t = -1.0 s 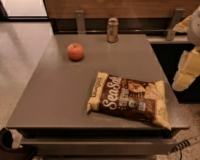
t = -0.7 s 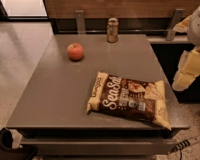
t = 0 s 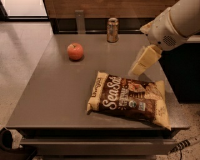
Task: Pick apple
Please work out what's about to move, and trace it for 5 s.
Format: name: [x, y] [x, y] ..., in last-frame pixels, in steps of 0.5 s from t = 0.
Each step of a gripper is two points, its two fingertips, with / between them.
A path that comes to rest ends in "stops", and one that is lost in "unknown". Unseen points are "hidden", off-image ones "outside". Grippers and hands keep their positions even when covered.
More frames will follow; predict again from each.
red apple: [75, 52] [75, 52] [75, 52] [75, 52] [75, 52] [75, 52] [74, 52] [73, 52] [73, 52] [73, 46] [73, 39]
robot gripper: [131, 75]/[141, 29] [111, 67]/[124, 28] [90, 59]/[108, 27] [87, 57]/[104, 26] [78, 57]/[95, 31] [71, 60]/[86, 38] [69, 59]/[79, 43] [67, 59]/[74, 47] [67, 60]/[73, 48] [66, 54]/[74, 41] [66, 47]/[74, 35]

